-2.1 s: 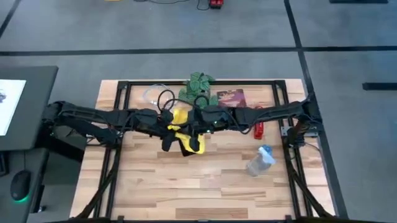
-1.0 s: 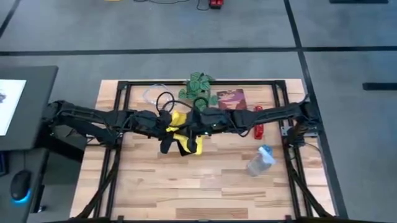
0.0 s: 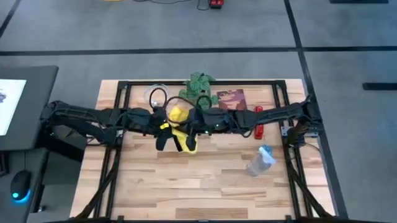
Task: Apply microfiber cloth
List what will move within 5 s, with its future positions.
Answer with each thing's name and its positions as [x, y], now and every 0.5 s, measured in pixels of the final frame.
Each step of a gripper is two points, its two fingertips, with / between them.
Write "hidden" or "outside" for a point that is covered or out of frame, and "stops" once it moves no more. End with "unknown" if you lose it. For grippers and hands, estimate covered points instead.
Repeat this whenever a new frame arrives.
black smartphone: [180, 136] [179, 135] [180, 129] [182, 121] [183, 120] [184, 120] [184, 120] [183, 119] [184, 119] [185, 119] [184, 125]
yellow microfiber cloth: [184, 129] [185, 130] [188, 127] [189, 128] [191, 125] [189, 128] [192, 125] [187, 123] stops
left gripper: [177, 134]/[176, 136] [177, 133]/[176, 136] [177, 127]/[176, 129] [177, 120]/[177, 122] [178, 119]/[177, 121] [178, 118]/[177, 120] [179, 118]/[178, 120] [180, 118]/[179, 121] [181, 118]/[180, 120] [181, 118]/[181, 121] [182, 124]/[181, 126]
right gripper: [175, 128]/[176, 126] [180, 131]/[180, 129] [183, 130]/[184, 127] [178, 128]/[179, 126] [182, 125]/[183, 122] [177, 126]/[178, 123] [184, 125]/[185, 123] [178, 124]/[178, 121] [177, 123]/[177, 121] [183, 119]/[184, 117] [180, 121]/[180, 118]

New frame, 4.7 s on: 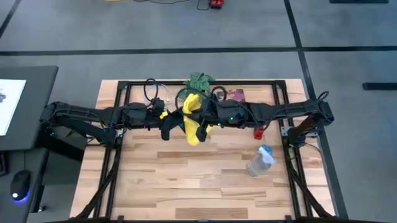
black smartphone: [185, 119] [184, 128] [184, 129] [183, 130] [186, 125] [187, 122] [187, 122] [187, 123] [187, 123] [187, 126] [186, 132]
yellow microfiber cloth: [194, 120] [185, 124] [186, 126] [190, 133] [192, 138] [191, 134] [191, 135] [193, 137] [194, 134] [192, 128] [190, 120]
left gripper: [181, 118]/[181, 121] [183, 128]/[182, 130] [182, 129]/[181, 131] [182, 128]/[181, 131] [183, 124]/[182, 126] [183, 121]/[182, 124] [183, 121]/[183, 123] [184, 121]/[183, 124] [183, 122]/[182, 124] [183, 125]/[182, 127] [183, 130]/[182, 132]
right gripper: [186, 116]/[187, 114] [176, 123]/[176, 121] [181, 127]/[181, 125] [184, 132]/[185, 129] [185, 133]/[186, 131] [185, 130]/[186, 128] [184, 131]/[185, 128] [187, 132]/[188, 129] [188, 129]/[189, 126] [185, 122]/[186, 120] [183, 115]/[184, 112]

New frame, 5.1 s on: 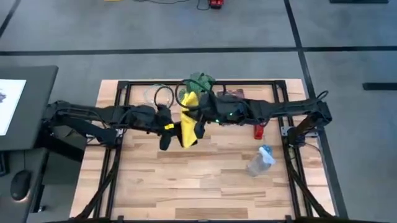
black smartphone: [186, 133] [185, 129] [185, 128] [185, 128] [184, 128] [184, 128] [183, 125] [185, 121] stops
yellow microfiber cloth: [190, 119] [189, 119] [185, 123] [186, 124] [187, 126] [189, 126] [190, 127] [191, 129] [195, 127] [193, 126] [191, 125]
left gripper: [183, 131]/[182, 133] [183, 128]/[182, 130] [183, 128]/[182, 130] [183, 128]/[182, 130] [183, 128]/[181, 131] [181, 127]/[180, 130] [181, 124]/[180, 126] [181, 120]/[181, 122] [180, 119]/[180, 121] [179, 118]/[179, 120] [178, 116]/[178, 119]
right gripper: [183, 113]/[184, 111] [182, 115]/[182, 113] [176, 123]/[176, 120] [178, 125]/[179, 122] [181, 126]/[181, 124] [184, 128]/[185, 125] [185, 129]/[185, 127] [185, 129]/[186, 127] [189, 125]/[190, 123] [187, 123]/[187, 121] [184, 122]/[185, 119]

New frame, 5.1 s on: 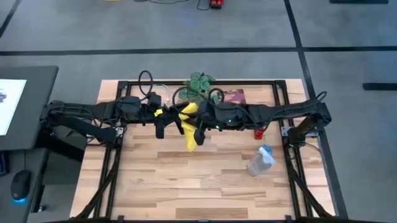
black smartphone: [184, 118] [185, 122] [186, 127] [184, 131] [184, 132] [185, 131] [186, 129] [186, 121] [185, 122] [185, 122] [181, 122]
yellow microfiber cloth: [190, 125] [190, 124] [191, 125] [193, 128] [189, 128] [190, 129] [191, 132] [191, 140] [190, 136] [190, 136] [197, 132]
left gripper: [178, 116]/[177, 118] [181, 121]/[181, 123] [184, 126]/[182, 128] [182, 129]/[180, 132] [181, 130]/[180, 132] [181, 129]/[180, 131] [182, 126]/[180, 128] [181, 120]/[180, 122] [180, 120]/[179, 123] [179, 121]/[178, 123] [175, 120]/[174, 122]
right gripper: [184, 121]/[184, 119] [182, 122]/[183, 119] [182, 123]/[182, 121] [185, 128]/[186, 126] [182, 127]/[183, 125] [184, 128]/[185, 126] [186, 131]/[186, 128] [186, 138]/[186, 135] [183, 133]/[183, 130] [185, 133]/[186, 131] [193, 133]/[194, 130]

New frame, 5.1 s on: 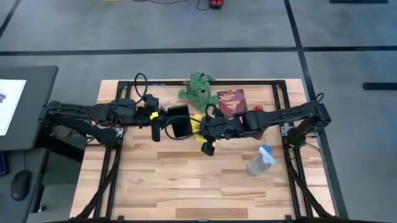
black smartphone: [180, 121] [177, 123] [176, 123] [176, 124] [177, 129] [176, 150] [175, 160] [174, 162] [179, 158] [195, 149] [201, 139]
yellow microfiber cloth: [201, 130] [207, 155] [208, 142] [206, 143] [207, 148] stops
left gripper: [174, 120]/[173, 122] [173, 121]/[172, 123] [173, 121]/[172, 124] [173, 122]/[172, 124] [174, 127]/[173, 129] [177, 146]/[175, 148] [178, 155]/[176, 157] [178, 157]/[176, 158] [182, 151]/[185, 144] [186, 137]/[187, 130] [192, 141]/[195, 133]
right gripper: [197, 132]/[198, 129] [204, 152]/[205, 149] [202, 136]/[203, 133] [203, 140]/[205, 139] [200, 143]/[204, 138] [189, 136]/[185, 129] [179, 144]/[175, 135] [177, 152]/[177, 147] [184, 151]/[185, 148] [204, 147]/[203, 144] [211, 138]/[210, 135]

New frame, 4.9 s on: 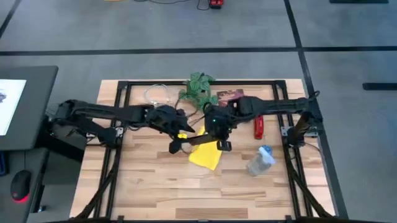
black smartphone: [201, 139] [201, 138] [202, 137] [202, 134] [202, 132] [202, 131] [202, 133] [203, 134] [209, 134] [213, 138] [215, 140]
clear spray bottle with blue top: [261, 161] [261, 161] [261, 161] [261, 161] [261, 161] [261, 161] [256, 162] [250, 164] [247, 165] [245, 164] [243, 164]
left gripper: [191, 141]/[195, 132] [193, 142]/[196, 136] [195, 142]/[196, 139] [197, 139]/[198, 137] [199, 137]/[200, 134] [200, 136]/[200, 134] [199, 138]/[200, 135] [200, 138]/[200, 136] [207, 141]/[208, 138] [211, 144]/[212, 142] [214, 146]/[215, 144]
right gripper: [211, 139]/[210, 136] [210, 137]/[209, 133] [209, 136]/[207, 131] [232, 135]/[230, 128] [254, 134]/[253, 124] [261, 145]/[265, 136] [256, 156]/[263, 148] [252, 160]/[257, 152] [251, 161]/[254, 153] [246, 160]/[248, 151] [241, 159]/[243, 150]

